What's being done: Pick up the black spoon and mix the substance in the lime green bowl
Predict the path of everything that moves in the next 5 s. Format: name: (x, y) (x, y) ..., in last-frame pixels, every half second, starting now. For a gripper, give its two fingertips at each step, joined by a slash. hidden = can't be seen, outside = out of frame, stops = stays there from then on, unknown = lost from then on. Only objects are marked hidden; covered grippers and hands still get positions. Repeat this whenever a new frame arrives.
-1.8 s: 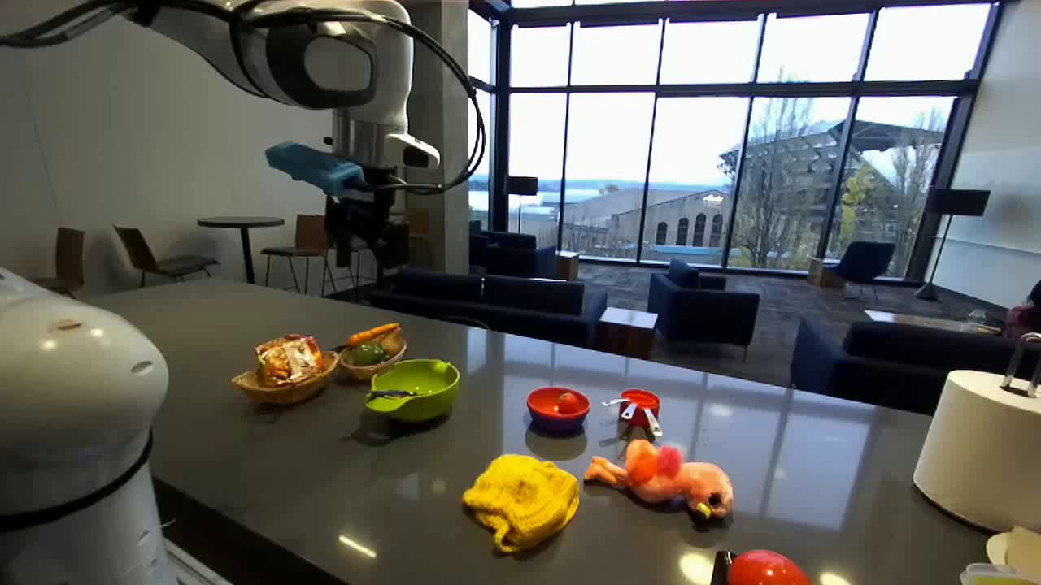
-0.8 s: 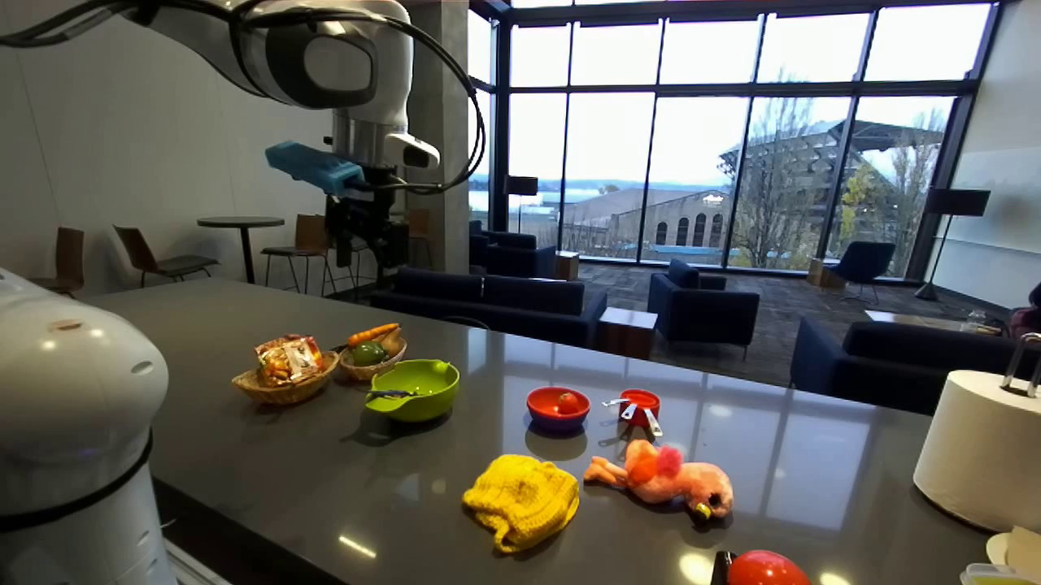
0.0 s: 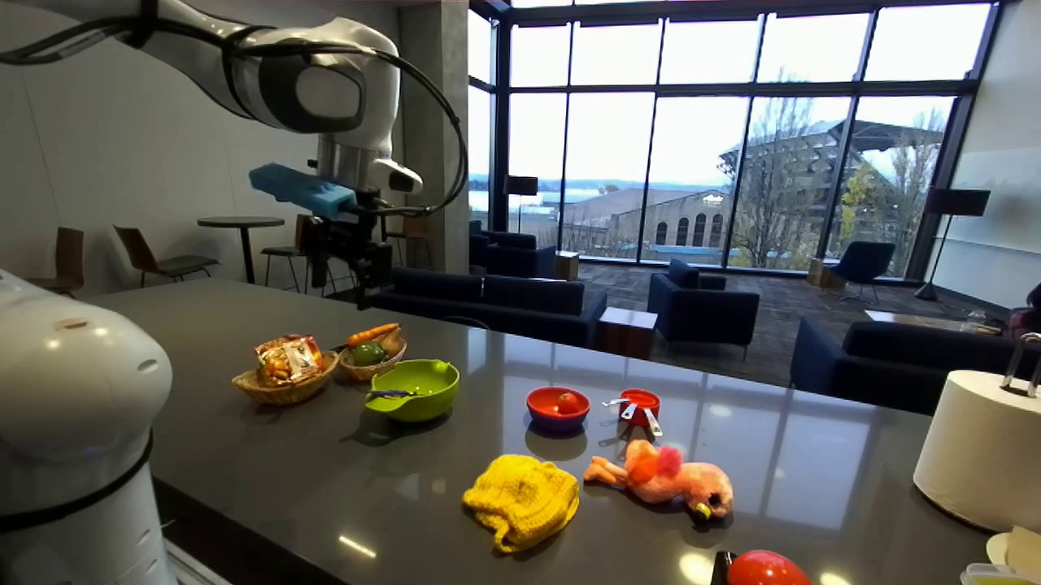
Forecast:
gripper: (364, 309)/(321, 289) (343, 324)/(288, 312) (347, 319)/(294, 318) (360, 324)/(311, 333) (377, 344)/(331, 356) (375, 342)/(329, 355) (373, 344)/(327, 357) (367, 348)/(322, 364) (375, 363)/(333, 382) (389, 376)/(349, 401) (381, 381)/(342, 408)

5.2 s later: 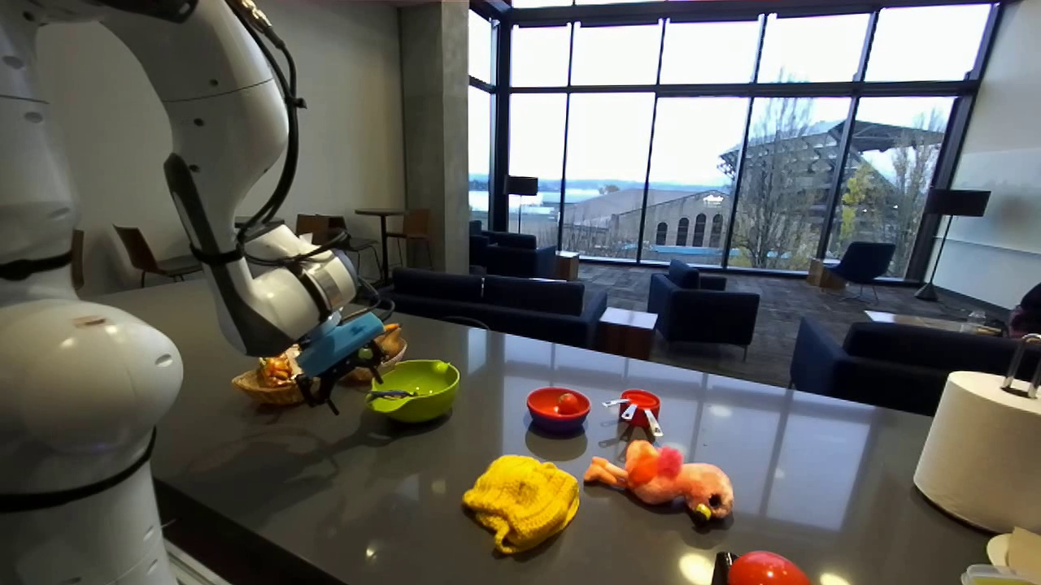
gripper: (378, 382)/(339, 410) (378, 382)/(339, 411) (384, 371)/(347, 401) (386, 365)/(350, 395) (390, 366)/(355, 395) (391, 370)/(357, 398) (394, 374)/(363, 400) (389, 385)/(378, 395) (389, 384)/(386, 386) stops

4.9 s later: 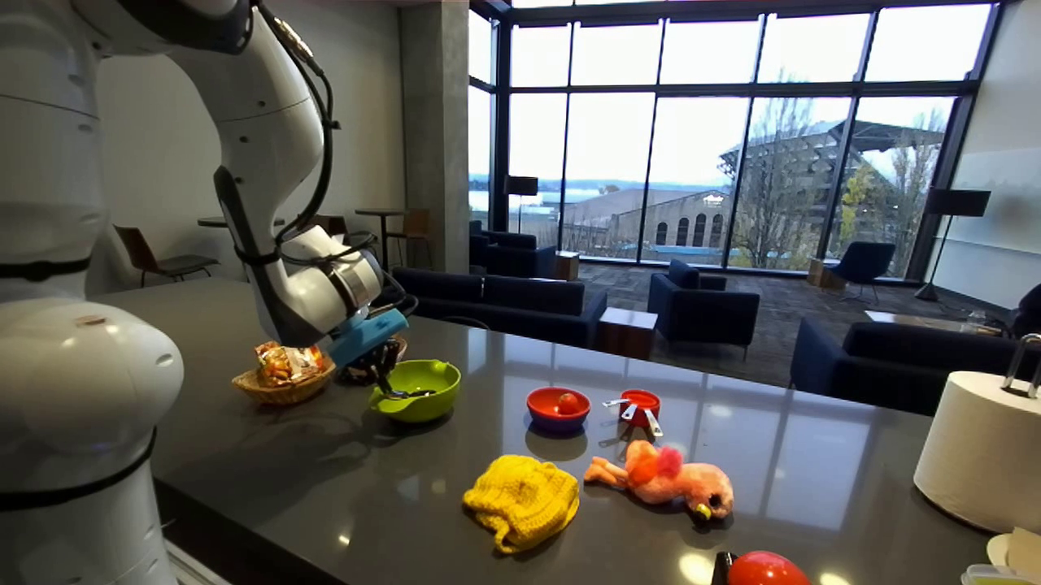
black spoon: (403, 395) (405, 388) (405, 385) (403, 382) (403, 382) (404, 378) stops
gripper: (388, 389)/(386, 390) (393, 381)/(391, 382) (393, 376)/(391, 377) (397, 371)/(395, 373) (397, 374)/(394, 376) (399, 368)/(397, 369) (400, 364)/(398, 366) (404, 355)/(402, 357) stops

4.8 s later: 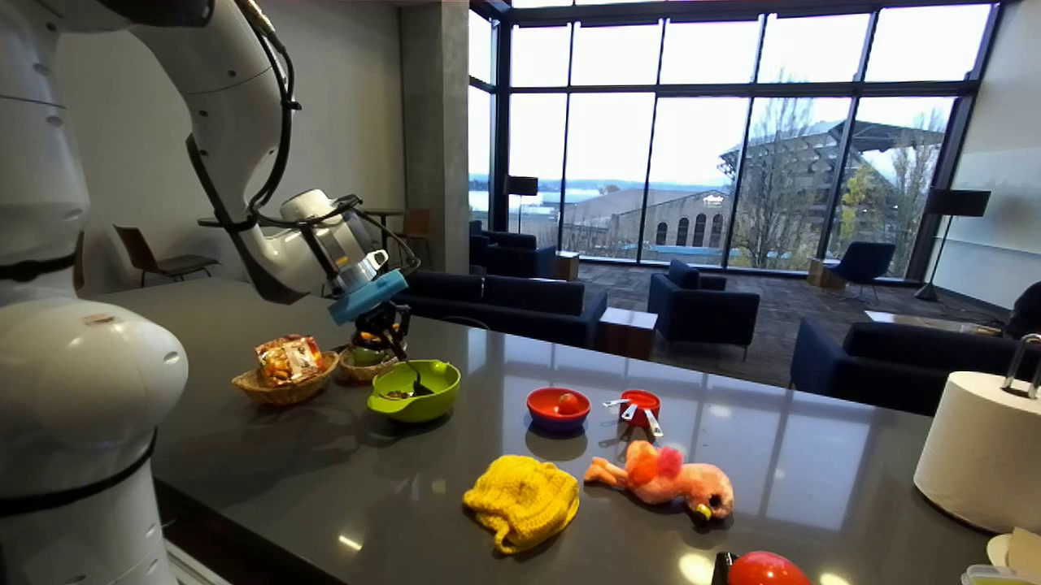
gripper: (404, 356)/(402, 357) (404, 356)/(402, 357) (404, 356)/(402, 357) (404, 358)/(402, 360) (409, 356)/(407, 358) (403, 363)/(401, 365) (384, 360)/(382, 362) (381, 351)/(379, 353) (394, 357)/(392, 359) (402, 351)/(400, 352) (416, 349)/(414, 351)

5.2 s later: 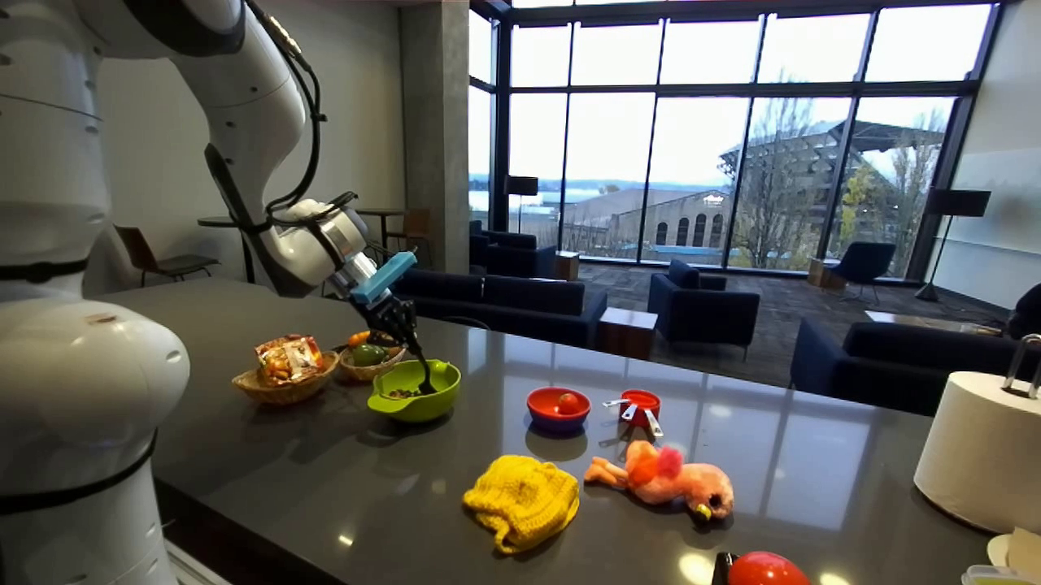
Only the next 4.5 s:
black spoon: (423, 367) (416, 371) (411, 370) (408, 367) (420, 363) (415, 369) (407, 375) (405, 381) (405, 388) (405, 392)
gripper: (419, 351)/(417, 352) (414, 358)/(413, 359) (399, 351)/(398, 353) (398, 340)/(397, 342) (412, 340)/(411, 342) (413, 351)/(412, 353) (406, 358)/(400, 365) (398, 350)/(378, 371) (391, 336)/(356, 359) (390, 339)/(346, 356)

